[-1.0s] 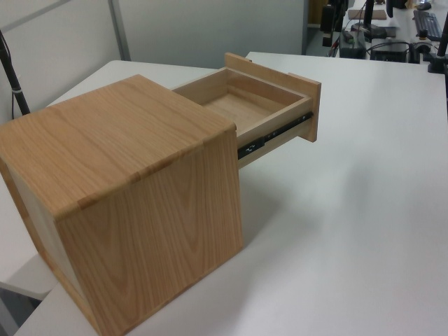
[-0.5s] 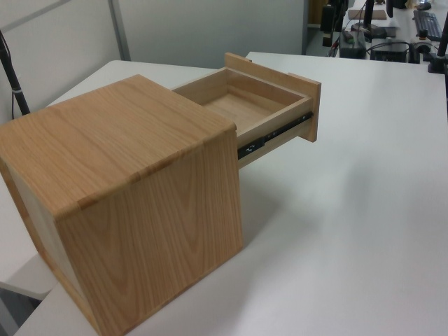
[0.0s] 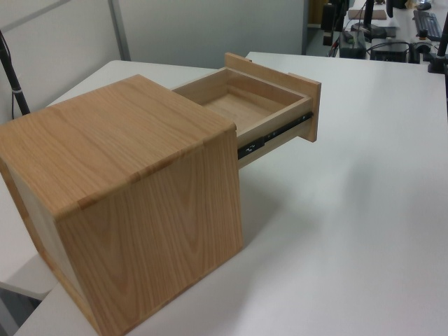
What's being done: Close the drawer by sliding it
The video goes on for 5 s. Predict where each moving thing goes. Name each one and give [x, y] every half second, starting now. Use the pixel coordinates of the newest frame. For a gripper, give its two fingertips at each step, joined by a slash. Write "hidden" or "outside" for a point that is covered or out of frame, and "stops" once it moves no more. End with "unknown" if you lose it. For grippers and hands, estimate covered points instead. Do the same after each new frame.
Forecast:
wooden drawer: [242, 108] [242, 108] [242, 108] [242, 108] [240, 109] [223, 116] [196, 129] [172, 139] [157, 146] hidden hidden
gripper: [337, 32]/[327, 45] [330, 39]/[332, 52] [317, 62]/[317, 64] [293, 78]/[293, 78] [283, 91]/[283, 91] [271, 102]/[270, 102] [252, 125]/[252, 125] [231, 136]/[231, 136] [216, 142]/[216, 142] [204, 145]/[204, 145] [202, 138]/[202, 138]

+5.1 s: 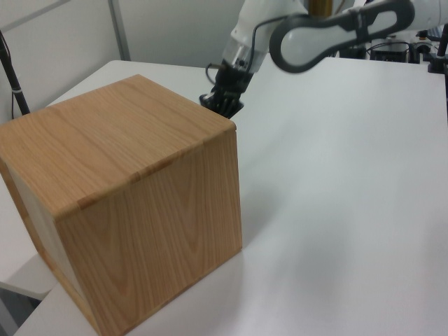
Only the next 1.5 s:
gripper: [208, 133]/[208, 133] [260, 103]/[260, 103] [316, 54]/[302, 59] [342, 34]/[327, 45]

